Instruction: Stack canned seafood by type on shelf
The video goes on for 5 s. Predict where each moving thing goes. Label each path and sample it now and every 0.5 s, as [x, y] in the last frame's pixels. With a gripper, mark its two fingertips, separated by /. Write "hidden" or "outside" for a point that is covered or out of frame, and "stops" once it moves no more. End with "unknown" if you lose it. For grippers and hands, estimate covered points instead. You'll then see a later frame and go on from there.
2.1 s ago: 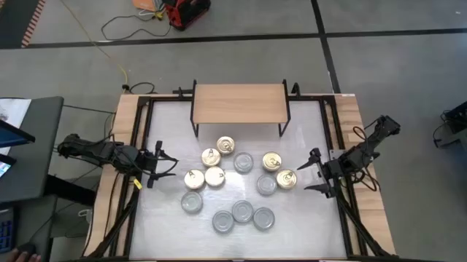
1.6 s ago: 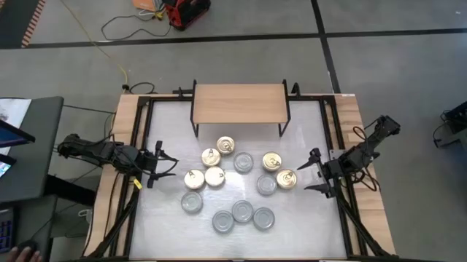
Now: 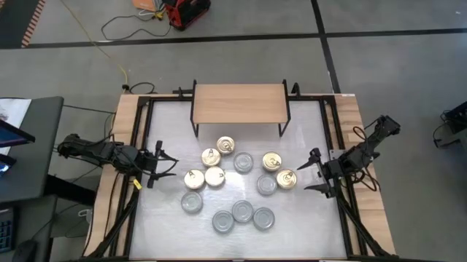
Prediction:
robot's left gripper: [179, 162]/[177, 174] [177, 153]/[174, 165] [177, 154]/[174, 164] [177, 145]/[176, 155] [177, 147]/[176, 157] [178, 150]/[177, 161] [181, 144]/[184, 155] [185, 141]/[189, 151] [190, 144]/[193, 155] [193, 150]/[197, 160] [201, 149]/[205, 160]
robot's right gripper: [304, 189]/[297, 170] [303, 188]/[297, 169] [305, 187]/[299, 167] [310, 183]/[303, 162] [321, 187]/[310, 167] [310, 171]/[304, 152] [288, 153]/[291, 139] [274, 156]/[279, 141] [268, 165]/[271, 148] [285, 168]/[290, 156] [293, 173]/[298, 163]

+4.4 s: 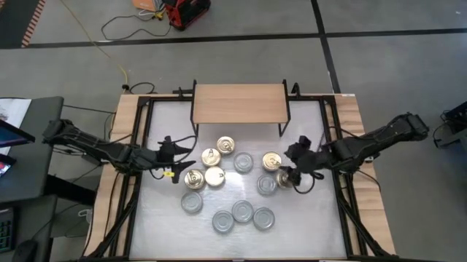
robot's left gripper: [193, 151]/[196, 161] [198, 147]/[202, 158] [211, 151]/[214, 162] [221, 153]/[223, 165] [226, 154]/[226, 166] [228, 152]/[228, 164] [224, 146]/[226, 159] [222, 144]/[224, 156] [222, 147]/[224, 159] [221, 150]/[222, 163] [223, 152]/[223, 164]
robot's right gripper: [280, 167]/[284, 153] [292, 171]/[297, 160] [291, 174]/[296, 165] [293, 171]/[294, 171] [296, 168]/[296, 168] [302, 160]/[303, 158] [300, 173]/[305, 161] [301, 181]/[308, 167] [295, 175]/[307, 164] stops

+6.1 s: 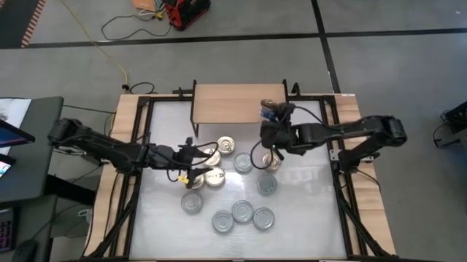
gold-lidded blue can: [271, 162] [271, 162] [271, 162] [271, 162] [271, 162] [271, 162] [271, 162] [275, 165] [282, 173] [290, 181] [290, 182]
robot's right gripper: [270, 115]/[273, 106] [267, 112]/[268, 103] [265, 115]/[267, 102] [266, 120]/[269, 104] [265, 123]/[269, 107] [269, 157]/[272, 141] [272, 165]/[279, 152] [278, 168]/[285, 156] [290, 182]/[297, 170] [294, 178]/[302, 167] [294, 177]/[300, 167]

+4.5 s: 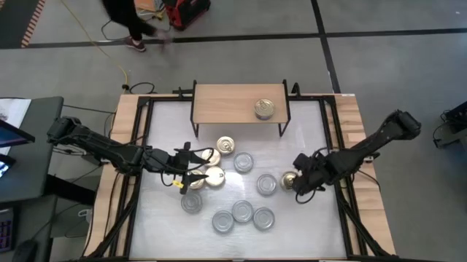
gold-lidded blue can: [290, 181] [290, 182] [290, 182] [292, 180] [296, 176] hidden hidden hidden hidden hidden [275, 154]
robot's right gripper: [294, 178]/[302, 167] [294, 177]/[300, 167] [295, 176]/[296, 174] [298, 174]/[298, 174] [301, 171]/[301, 170] [301, 162]/[304, 158] [292, 175]/[303, 162] [291, 181]/[304, 168] [294, 181]/[304, 171] [295, 177]/[301, 169] [284, 166]/[288, 156]

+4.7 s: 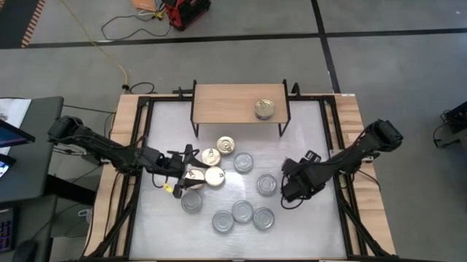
gold-lidded blue can: hidden [275, 154] [268, 133] [261, 112] [259, 102] [261, 101] [262, 101] stops
robot's right gripper: [294, 172]/[300, 163] [279, 159]/[282, 149] [276, 121]/[278, 113] [266, 109]/[267, 101] [267, 105]/[267, 96] [268, 105]/[268, 96] [267, 109]/[267, 98] [267, 114]/[267, 102] [267, 120]/[267, 109] [263, 153]/[266, 140] [270, 180]/[275, 169]

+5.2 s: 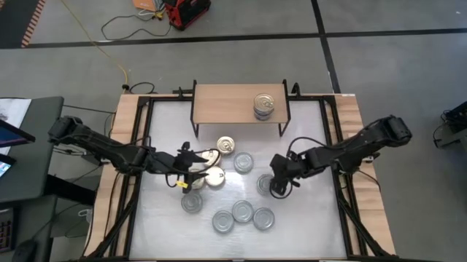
grey can: [266, 185] [266, 185] [267, 185] [270, 183] [274, 175] [274, 175] [274, 175] [273, 175] hidden hidden [263, 172]
robot's left gripper: [209, 162]/[210, 174] [209, 162]/[210, 174] [206, 177]/[204, 189] [204, 184]/[201, 197] [204, 184]/[201, 197] [204, 183]/[201, 196] [205, 180]/[202, 193] [205, 180]/[202, 193] [204, 167]/[205, 180] [205, 178]/[203, 191] [202, 192]/[196, 204]
robot's right gripper: [272, 180]/[276, 172] [273, 178]/[276, 174] [273, 179]/[276, 174] [277, 173]/[278, 172] [280, 168]/[282, 167] [284, 159]/[286, 157] [279, 166]/[281, 160] [272, 175]/[282, 165] [271, 180]/[281, 170] [271, 179]/[280, 171] [271, 175]/[275, 170]

